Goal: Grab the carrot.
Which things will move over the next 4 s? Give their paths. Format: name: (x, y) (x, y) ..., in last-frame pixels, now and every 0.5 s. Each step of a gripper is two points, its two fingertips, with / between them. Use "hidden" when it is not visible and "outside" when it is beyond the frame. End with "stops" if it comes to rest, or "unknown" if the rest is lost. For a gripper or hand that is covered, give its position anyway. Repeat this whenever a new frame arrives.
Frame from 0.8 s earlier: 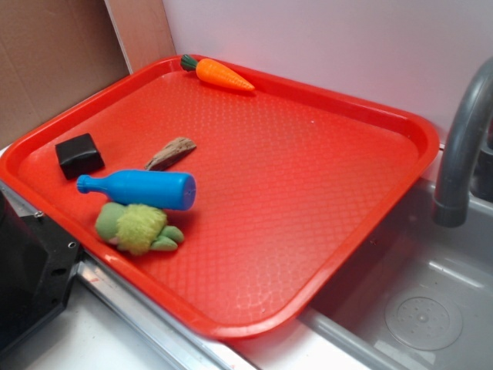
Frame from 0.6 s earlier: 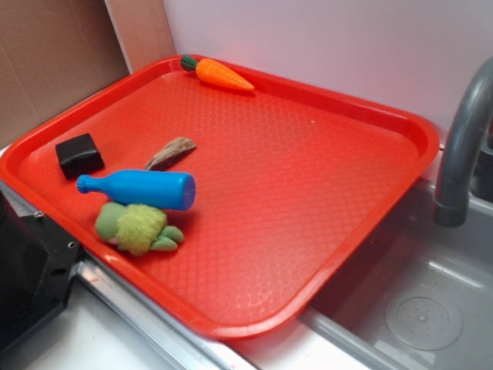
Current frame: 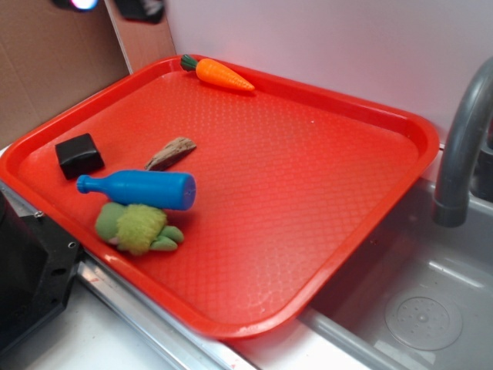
orange toy carrot: (217, 74) (217, 74) (217, 74) (217, 74) (217, 74) (217, 74) (216, 74) (213, 76) (206, 81)
robot's right gripper: (88, 12)/(142, 20) (164, 60)/(215, 53) (180, 66)/(228, 57) (179, 58)/(225, 48) (176, 57)/(222, 48) (183, 66)/(228, 60) (192, 71)/(236, 65) (194, 79)/(237, 76) (188, 93)/(219, 88)

